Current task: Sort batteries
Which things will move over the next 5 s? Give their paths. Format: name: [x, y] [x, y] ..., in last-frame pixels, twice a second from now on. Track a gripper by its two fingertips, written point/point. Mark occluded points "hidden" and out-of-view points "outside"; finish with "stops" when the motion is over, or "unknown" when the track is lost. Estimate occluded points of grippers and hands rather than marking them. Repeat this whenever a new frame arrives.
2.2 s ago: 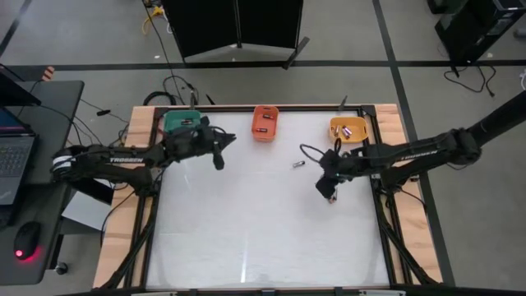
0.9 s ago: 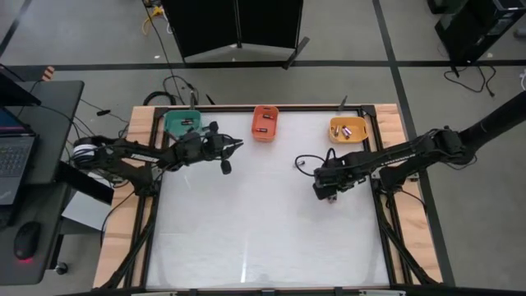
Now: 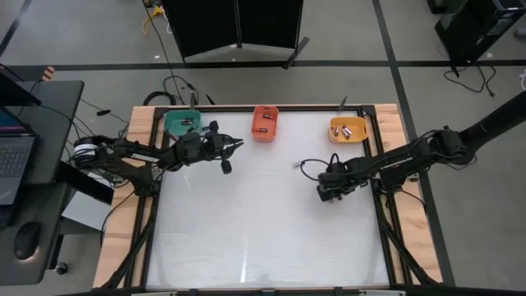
silver and copper battery: [335, 196] [339, 174] [343, 152] [346, 134] hidden hidden hidden [342, 132] [342, 132] hidden [341, 132]
robot's left gripper: [243, 140]/[244, 143] [243, 140]/[244, 143] [243, 140]/[244, 143] [243, 140]/[244, 143] [243, 140]/[244, 143] [243, 140]/[244, 143] [243, 140]/[244, 143] [243, 141]/[244, 143] [245, 138]/[246, 140] [227, 131]/[227, 131] [214, 128]/[215, 129]
robot's right gripper: [335, 193]/[340, 191] [329, 186]/[332, 185] [332, 135]/[335, 133] [345, 126]/[348, 125] [343, 128]/[346, 127] [342, 131]/[344, 130] [338, 130]/[343, 129] [333, 121]/[339, 118] [309, 140]/[310, 140] [297, 161]/[297, 161] [295, 168]/[296, 168]

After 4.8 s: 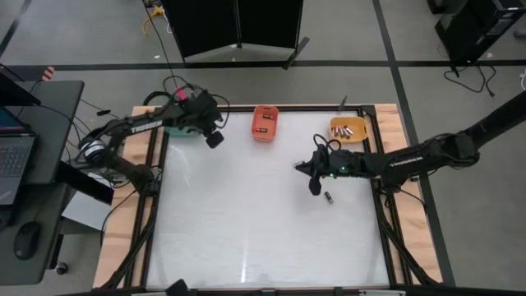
robot's left gripper: [214, 129]/[214, 129] [213, 125]/[215, 130] [210, 121]/[212, 127] [209, 124]/[211, 130] [211, 127]/[211, 129] [215, 118]/[217, 120] [190, 115]/[192, 116] [186, 120]/[188, 121] [189, 123]/[190, 124] [186, 114]/[191, 118] [215, 113]/[215, 113]
robot's right gripper: [296, 168]/[296, 168] [295, 168]/[296, 168] [295, 172]/[295, 172] [295, 172]/[295, 171] [295, 172]/[295, 172] [295, 172]/[295, 172] [295, 173]/[295, 173] [295, 172]/[295, 172] [295, 172]/[295, 172] [295, 173]/[295, 173] [316, 173]/[316, 173]

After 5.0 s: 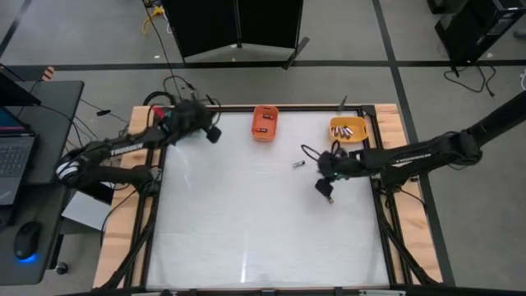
robot's left gripper: [215, 113]/[215, 113] [225, 129]/[226, 130] [227, 132]/[227, 133] [227, 133]/[228, 134] [227, 133]/[228, 134] [227, 133]/[228, 134] [236, 138]/[236, 139] [239, 139]/[240, 139] stops
robot's right gripper: [316, 173]/[316, 173] [353, 166]/[355, 165] [358, 164]/[363, 161] [361, 167]/[366, 164] [358, 170]/[363, 168] [353, 174]/[355, 173] [309, 168]/[310, 166] [276, 138]/[277, 137] [269, 118]/[269, 116] [266, 121]/[267, 118] [264, 123]/[264, 121]

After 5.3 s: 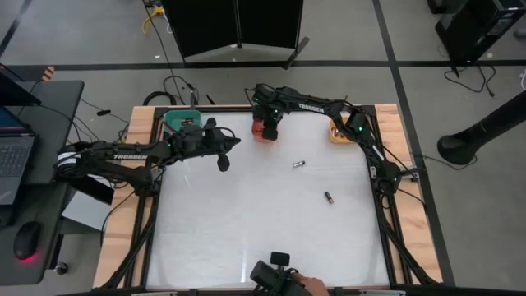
robot's left gripper: [241, 140]/[241, 141] [241, 140]/[241, 141] [241, 140]/[241, 141] [241, 140]/[241, 140] [241, 140]/[241, 140] [250, 143]/[250, 144] [248, 144]/[248, 145] [241, 149]/[241, 150] [234, 165]/[234, 166] [233, 173]/[232, 174] [236, 175]/[236, 176]
robot's right gripper: [267, 127]/[267, 125] [266, 127]/[267, 123] [265, 129]/[266, 124] [262, 146]/[262, 146] [276, 170]/[276, 169] [288, 172]/[288, 171] [290, 175]/[290, 174] [288, 174]/[288, 173] [283, 173]/[283, 172] [293, 178]/[293, 178] [316, 190]/[316, 189]

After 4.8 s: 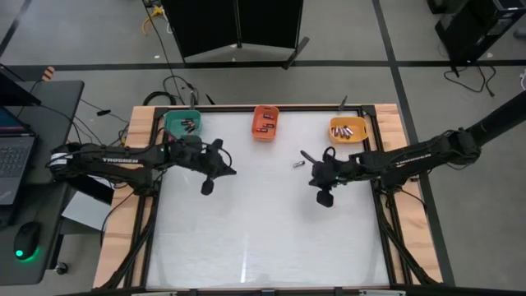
black and copper battery: hidden hidden [329, 197] hidden hidden hidden [304, 191] [299, 181] stops
robot's left gripper: [236, 173]/[236, 174] [229, 170]/[229, 170] [216, 167]/[216, 168] [216, 167]/[216, 168] [221, 169]/[221, 169] [225, 170]/[225, 171] [235, 169]/[235, 170] [251, 171]/[251, 171] [278, 169]/[277, 174] [295, 168]/[293, 177] [302, 170]/[300, 179]
robot's right gripper: [309, 184]/[309, 184] [326, 197]/[328, 195] [334, 203]/[340, 198] [331, 205]/[337, 199] [330, 203]/[334, 198] [330, 202]/[331, 200] [306, 196]/[307, 194] [299, 185]/[300, 182] [297, 181]/[298, 178] stops

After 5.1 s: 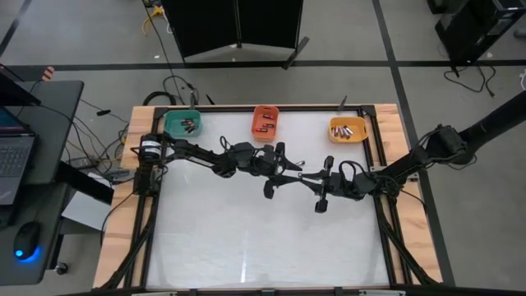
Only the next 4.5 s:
black and copper battery: [300, 178] [300, 178] [300, 178] [298, 177] [295, 177] [274, 174] [254, 170] [242, 169] [232, 167] [218, 161]
robot's left gripper: [302, 170]/[300, 179] [305, 173]/[303, 183] [305, 175]/[304, 181] [305, 175]/[304, 178] [299, 177]/[298, 180] [278, 173]/[277, 176] [257, 168]/[256, 171] [244, 169]/[243, 172] [237, 166]/[237, 169] [223, 161]/[223, 164]
robot's right gripper: [299, 179]/[299, 176] [299, 179]/[299, 176] [299, 179]/[299, 176] [299, 178]/[301, 170] [299, 179]/[301, 174] [294, 180]/[294, 180] [271, 174]/[271, 174] [255, 170]/[255, 170] [250, 171]/[250, 171] [250, 170]/[250, 170]

